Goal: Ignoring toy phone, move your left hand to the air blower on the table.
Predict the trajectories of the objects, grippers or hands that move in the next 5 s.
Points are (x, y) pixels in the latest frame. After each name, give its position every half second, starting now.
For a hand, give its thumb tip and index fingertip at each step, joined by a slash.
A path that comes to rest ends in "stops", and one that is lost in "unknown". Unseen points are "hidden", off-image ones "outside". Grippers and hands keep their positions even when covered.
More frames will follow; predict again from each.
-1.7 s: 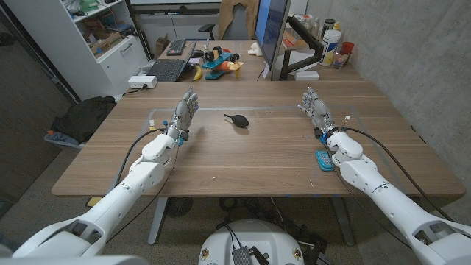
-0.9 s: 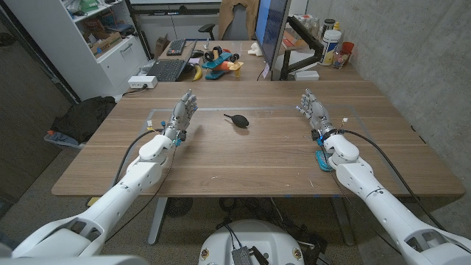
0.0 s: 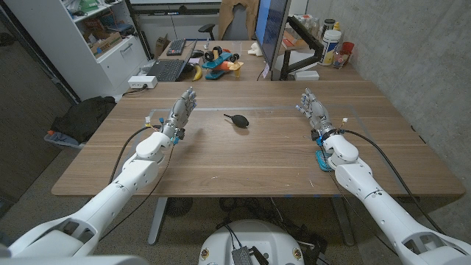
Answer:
left robot hand: (192, 87)/(194, 92) (194, 86)/(196, 90) (196, 85)/(197, 89) (198, 84)/(198, 87) (199, 82)/(198, 85) (202, 81)/(199, 83) (205, 79)/(202, 81) (209, 78)/(205, 79) (214, 78)/(209, 77) (219, 79)/(213, 76) (221, 79)/(215, 75)

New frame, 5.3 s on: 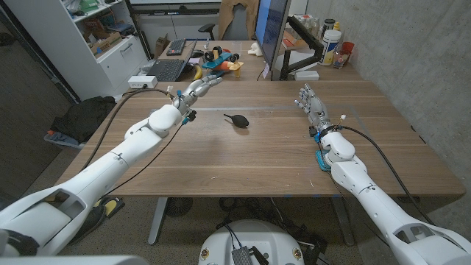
left robot hand: (222, 79)/(216, 75) (225, 81)/(219, 76) (228, 83)/(221, 77) (231, 84)/(224, 77) (235, 86)/(227, 77) (239, 88)/(230, 77) (243, 89)/(233, 77) (247, 91)/(238, 79) (248, 97)/(241, 85) (250, 102)/(243, 90) (251, 107)/(244, 94)

